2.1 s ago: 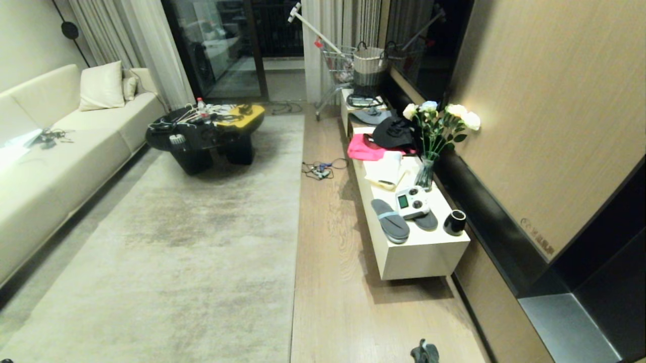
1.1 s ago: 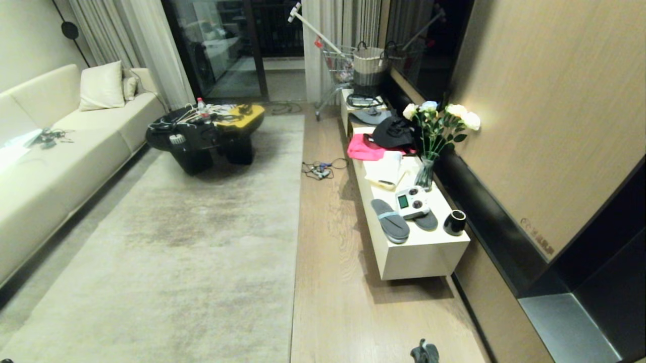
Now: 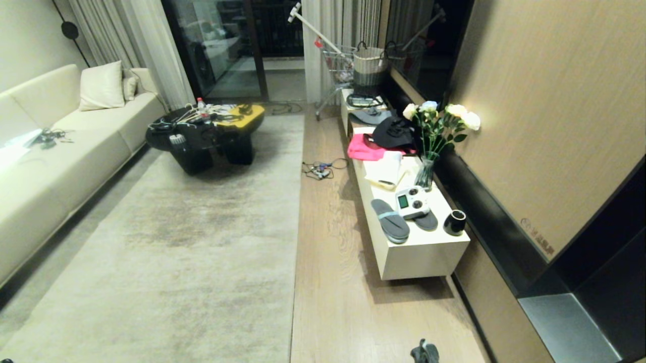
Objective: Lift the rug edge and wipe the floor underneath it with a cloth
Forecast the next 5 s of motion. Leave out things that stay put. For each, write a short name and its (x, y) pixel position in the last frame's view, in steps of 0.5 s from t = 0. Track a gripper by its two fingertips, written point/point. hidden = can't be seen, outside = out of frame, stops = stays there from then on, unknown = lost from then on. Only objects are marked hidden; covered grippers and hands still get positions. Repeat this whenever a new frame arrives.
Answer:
dark gray cloth: (425, 355) (426, 354) (428, 353) (431, 351) (435, 346) (441, 340) (446, 334) stops

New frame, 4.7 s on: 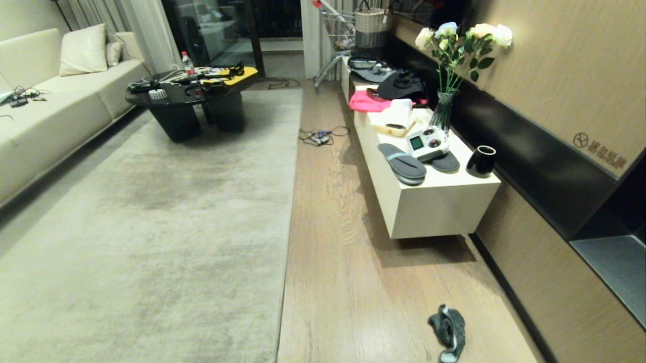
dark gray cloth: (448, 332) (448, 331) (448, 325) (450, 310) (452, 295) (455, 282) (459, 269) (464, 255) (471, 242) (479, 231) (491, 220)

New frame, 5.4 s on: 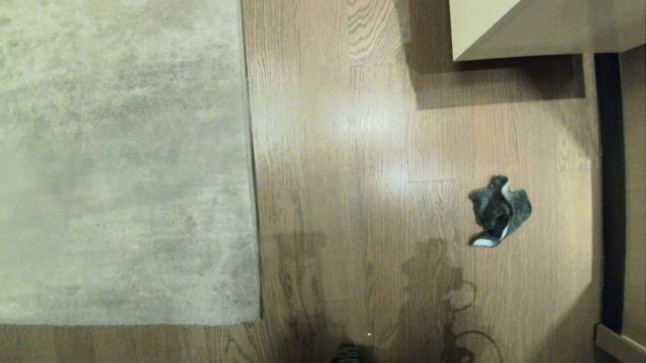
dark gray cloth: (500, 211) (516, 199) (532, 191) stops

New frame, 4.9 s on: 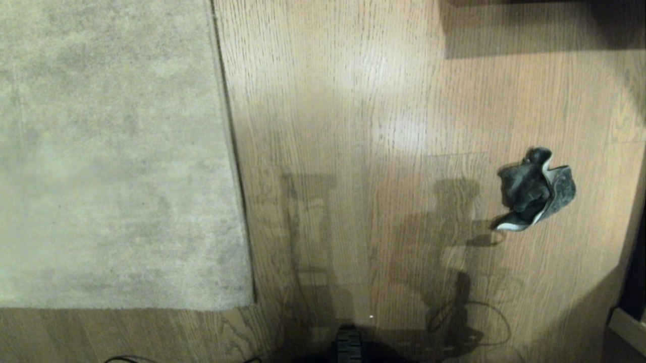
robot's right gripper: outside (615, 335)/outside (570, 305)/(621, 314) (547, 262)/(601, 275) (545, 245)/(606, 254) (538, 248)/(598, 257) (524, 246)/(581, 255) (516, 239)/(571, 247) (515, 223)/(570, 230) (512, 206)/(567, 214) (509, 207)/(562, 215)

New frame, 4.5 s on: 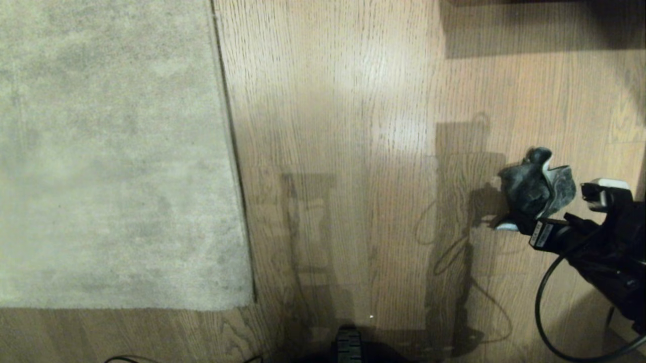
dark gray cloth: (534, 190) (534, 190) (534, 190) (534, 189) (532, 189) (532, 188) (547, 187) (587, 191) (620, 226) (632, 283) (631, 334)
robot's right gripper: (513, 207)/(568, 215) (509, 207)/(562, 216) (510, 200)/(562, 209) (507, 199)/(558, 208) (515, 198)/(539, 202) (525, 202)/(529, 202) (542, 200)/(546, 201) (586, 204)/(591, 205) (640, 235)/outside outside outside

